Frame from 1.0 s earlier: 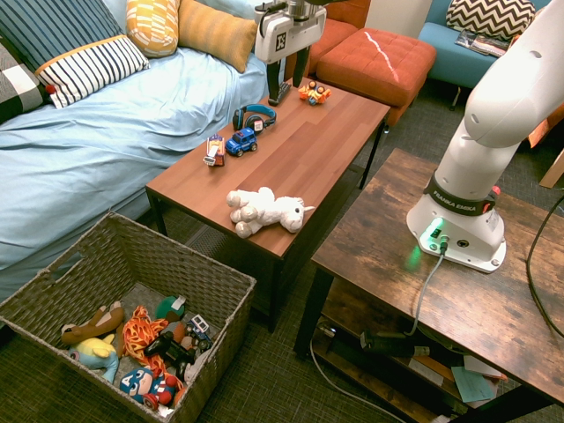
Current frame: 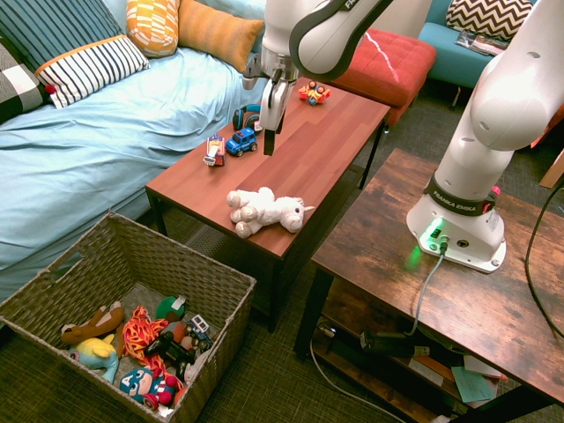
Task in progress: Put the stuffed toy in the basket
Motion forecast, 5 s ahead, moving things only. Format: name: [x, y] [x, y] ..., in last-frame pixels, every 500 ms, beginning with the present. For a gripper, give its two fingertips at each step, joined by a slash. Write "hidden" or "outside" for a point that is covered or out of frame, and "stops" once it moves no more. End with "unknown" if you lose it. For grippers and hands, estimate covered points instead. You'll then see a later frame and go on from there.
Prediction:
white stuffed unicorn: [266, 211] [266, 211] [266, 211] [266, 211] [265, 211] [253, 208] [232, 203] [193, 204] [138, 241] [130, 266] [132, 275]
robot gripper: [268, 154]/[278, 133] [267, 179]/[274, 157] [272, 206]/[276, 182] [274, 222]/[277, 199] [272, 230]/[274, 209] [258, 228]/[260, 209] [236, 218]/[239, 202] [197, 216]/[202, 203] [141, 252]/[148, 238] [133, 277]/[140, 262] [135, 286]/[142, 267]

